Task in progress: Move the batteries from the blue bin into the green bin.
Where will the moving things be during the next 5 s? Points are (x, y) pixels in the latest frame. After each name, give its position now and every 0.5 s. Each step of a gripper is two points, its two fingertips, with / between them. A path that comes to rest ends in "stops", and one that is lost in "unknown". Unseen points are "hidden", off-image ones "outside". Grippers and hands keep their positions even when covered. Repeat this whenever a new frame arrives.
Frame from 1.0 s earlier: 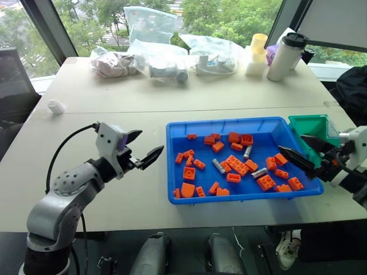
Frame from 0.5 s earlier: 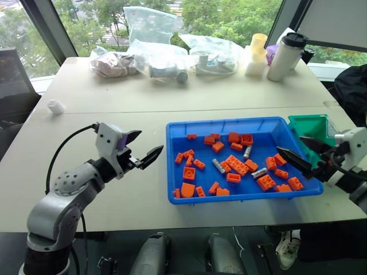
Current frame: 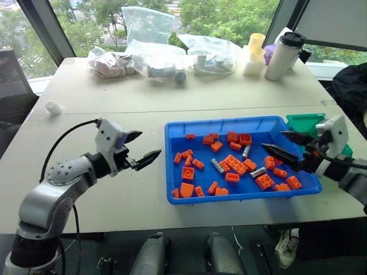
silver battery: (218, 166) (218, 166) (218, 166) (259, 158) (300, 150) (316, 147) (316, 147) hidden (319, 149) stops
silver battery: (259, 172) hidden (259, 172) (258, 172) (257, 171) (256, 171) (256, 171) (257, 171) (259, 172) (259, 172) (285, 150)
silver battery: (248, 152) hidden hidden hidden (252, 149) (252, 149) (252, 149) (254, 150) stops
long orange brick: (237, 165) (237, 165) (237, 165) (238, 162) (238, 160) (239, 159) (239, 159) (239, 159) (241, 160) (241, 160) (240, 157)
small orange brick: (225, 167) (225, 167) (225, 167) (225, 164) (224, 161) stops
left gripper: (143, 132)/(162, 150) (159, 148)/(170, 176) (163, 158)/(174, 185) (177, 145)/(188, 171) (190, 133)/(202, 157) (199, 129)/(210, 155) (195, 137)/(203, 164) (188, 145)/(193, 174) (189, 146)/(195, 176) (190, 145)/(197, 175) (195, 133)/(204, 161)
right gripper: (281, 132)/(261, 143) (224, 159)/(215, 179) (219, 154)/(209, 170) (262, 139)/(256, 151) (305, 125)/(302, 133) (323, 118)/(313, 123) (299, 132)/(282, 140) (263, 157)/(250, 174) (260, 160)/(250, 180) (262, 165)/(253, 180) (287, 148)/(280, 158)

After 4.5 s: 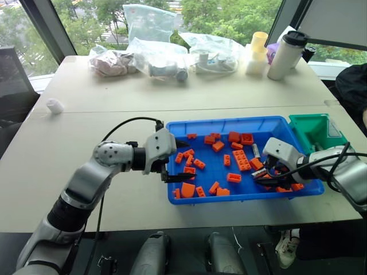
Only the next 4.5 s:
silver battery: (259, 172) (285, 150) (311, 129) (315, 131) hidden hidden hidden hidden hidden (310, 142)
silver battery: (256, 151) (256, 150) (256, 150) (256, 150) (253, 149) (255, 150) (253, 147) (257, 139) hidden hidden
long orange brick: (241, 160) (240, 157) (239, 154) (238, 152) stops
square orange brick: (266, 182) (270, 181) (274, 180) stops
left gripper: (190, 145)/(197, 175) (195, 133)/(204, 161) (200, 121)/(211, 148) (207, 120)/(216, 147) (195, 133)/(201, 160) (186, 138)/(192, 166) (183, 142)/(189, 169) (189, 136)/(196, 163) (203, 124)/(211, 151) (209, 116)/(217, 143)
right gripper: (262, 165)/(253, 180) (287, 148)/(280, 158) (313, 131)/(307, 136) (324, 128)/(318, 131) (292, 128)/(276, 132) (270, 136)/(254, 141) (257, 143)/(245, 149) (265, 135)/(259, 139) (301, 123)/(289, 126) (318, 113)/(304, 115)

